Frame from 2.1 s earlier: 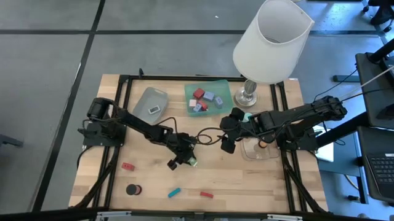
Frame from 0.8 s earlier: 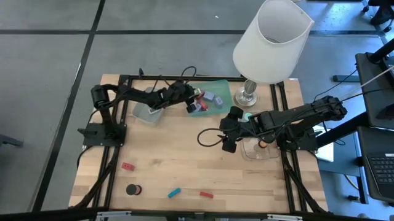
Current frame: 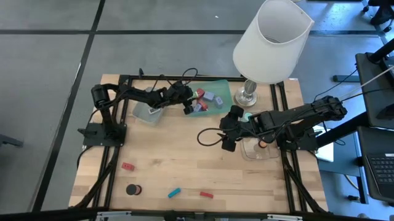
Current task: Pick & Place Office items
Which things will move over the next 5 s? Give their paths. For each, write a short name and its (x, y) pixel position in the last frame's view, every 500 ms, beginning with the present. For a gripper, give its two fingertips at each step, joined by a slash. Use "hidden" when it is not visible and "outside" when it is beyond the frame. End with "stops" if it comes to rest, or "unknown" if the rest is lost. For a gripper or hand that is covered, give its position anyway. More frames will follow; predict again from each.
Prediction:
robot's left gripper: (193, 93)/(195, 98) (194, 93)/(197, 98) (192, 120)/(191, 127) (166, 152)/(165, 159) (142, 163)/(141, 171) (130, 167)/(128, 175) (132, 165)/(129, 173) (129, 163)/(127, 171) (130, 162)/(127, 169) (134, 163)/(132, 167) (164, 137)/(163, 141)

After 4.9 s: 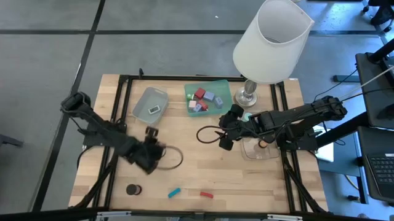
red rectangular block: hidden (188, 110) (193, 84) (196, 91) (198, 97) stops
robot's left gripper: (159, 143)/(158, 147) (186, 107)/(187, 112) (191, 83)/(193, 87) (195, 93)/(197, 97) (195, 94)/(197, 99) (193, 92)/(197, 97) (191, 90)/(195, 97) (168, 133)/(169, 140) (157, 158)/(158, 168) (143, 177)/(144, 187) (131, 187)/(134, 198)

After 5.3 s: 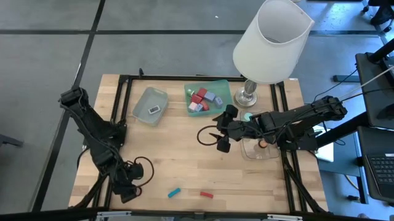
robot's left gripper: (131, 184)/(134, 196) (130, 185)/(133, 196) (130, 187)/(132, 198) (131, 184)/(132, 196) (141, 174)/(140, 187) (146, 171)/(142, 185) (139, 186)/(129, 198) (138, 192)/(126, 202) (138, 189)/(126, 200) (139, 187)/(127, 198) (140, 188)/(129, 199)
robot's right gripper: (210, 133)/(213, 120) (210, 133)/(213, 120) (210, 133)/(213, 120) (212, 121)/(218, 108) (210, 134)/(213, 121) (211, 140)/(212, 127) stops

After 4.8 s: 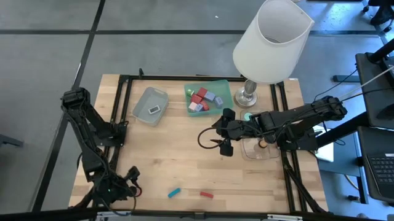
pink hourglass with black caps: (134, 190) (136, 189) (139, 188) (141, 187) (168, 155) (183, 137) (184, 132) (181, 131) (179, 129) (180, 129) (183, 129)
robot's left gripper: (139, 188)/(128, 199) (139, 190)/(129, 200) (138, 191)/(130, 198) (143, 186)/(137, 194) (166, 151)/(167, 160) (181, 127)/(185, 135) (182, 125)/(186, 133) (177, 121)/(182, 130) (169, 120)/(172, 130) (161, 123)/(161, 136) (163, 125)/(162, 140)
robot's right gripper: (211, 140)/(212, 127) (211, 140)/(212, 127) (211, 140)/(212, 127) (211, 140)/(212, 127) (211, 140)/(212, 127) (211, 140)/(212, 127) (204, 139)/(206, 126) (199, 134)/(202, 121) (199, 136)/(199, 121) (196, 133)/(198, 110) (190, 141)/(190, 116)

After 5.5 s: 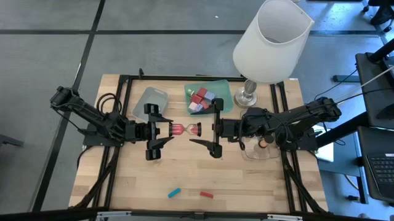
pink hourglass with black caps: (185, 130) (185, 128) (185, 128) (185, 128) (185, 128) (199, 115) hidden (260, 121) stops
robot's left gripper: (172, 122)/(173, 136) (172, 121)/(173, 135) (173, 120)/(174, 133) (173, 119)/(174, 134) (173, 118)/(174, 136) (162, 96)/(166, 113) (165, 96)/(173, 110) (168, 100)/(175, 114) (168, 101)/(175, 115) (168, 101)/(175, 115) (170, 105)/(176, 118)
robot's right gripper: (189, 139)/(190, 114) (188, 133)/(191, 110) (190, 136)/(190, 119) (190, 134)/(190, 121) (189, 134)/(190, 121) (199, 119)/(202, 109) (241, 135)/(248, 129) (255, 141)/(262, 135) (251, 146)/(258, 141) (249, 146)/(258, 139) (239, 138)/(250, 129)

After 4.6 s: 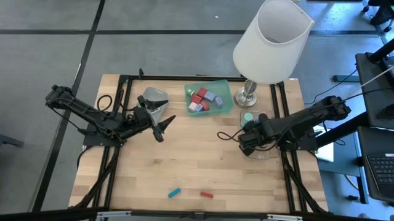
robot's left gripper: (168, 101)/(175, 115) (170, 108)/(177, 120) (174, 155)/(173, 169) (171, 182)/(170, 195) (176, 188)/(174, 203) (173, 188)/(173, 202) (173, 192)/(173, 199) (173, 168)/(174, 171) (156, 113)/(158, 114) (146, 105)/(148, 106) (147, 111)/(149, 112)
robot's right gripper: (249, 146)/(259, 138) (231, 140)/(241, 130) (215, 167)/(219, 152) (213, 169)/(218, 155) stops

